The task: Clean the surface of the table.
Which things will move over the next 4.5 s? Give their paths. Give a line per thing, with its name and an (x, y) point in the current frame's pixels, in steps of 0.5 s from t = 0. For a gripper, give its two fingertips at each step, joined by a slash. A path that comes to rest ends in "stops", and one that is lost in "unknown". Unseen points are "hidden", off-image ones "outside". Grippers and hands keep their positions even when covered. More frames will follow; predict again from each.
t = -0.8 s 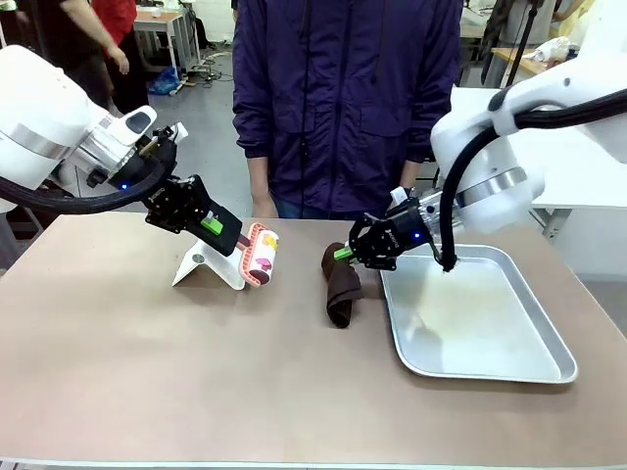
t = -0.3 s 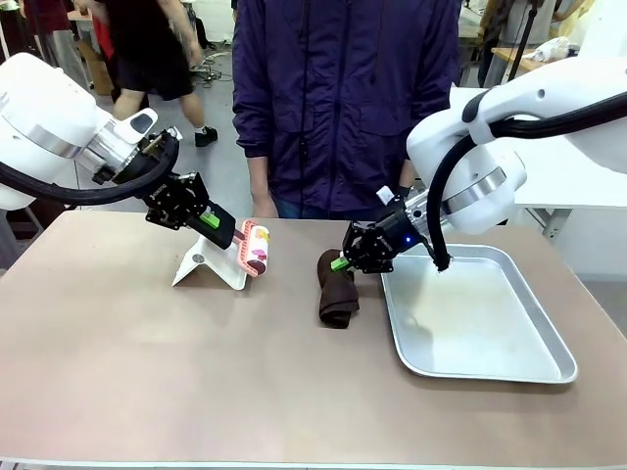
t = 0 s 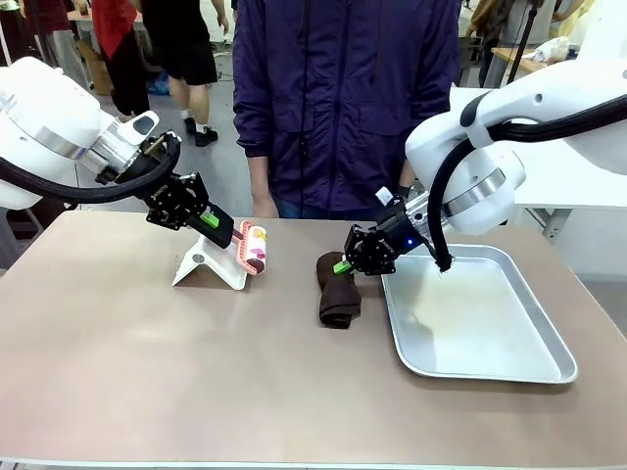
pink lint roller with black handle: (229, 237) (222, 241) (220, 243) (222, 244) (251, 254) (264, 259) (273, 263) stops
robot's left gripper: (217, 227)/(210, 232) (210, 230)/(203, 235) (208, 232)/(200, 237) (210, 229)/(192, 240) (211, 217)/(178, 237) (202, 208)/(168, 230) (192, 197)/(162, 224) (107, 200)/(100, 238) (44, 212)/(58, 255) (47, 212)/(59, 256)
robot's right gripper: (339, 275)/(336, 272) (340, 279)/(337, 277) (339, 280)/(337, 277) (350, 286)/(331, 268) (354, 289)/(330, 266) (354, 287)/(327, 262) (362, 268)/(344, 236) (426, 248)/(442, 200) (469, 253)/(488, 206) (465, 253)/(484, 207)

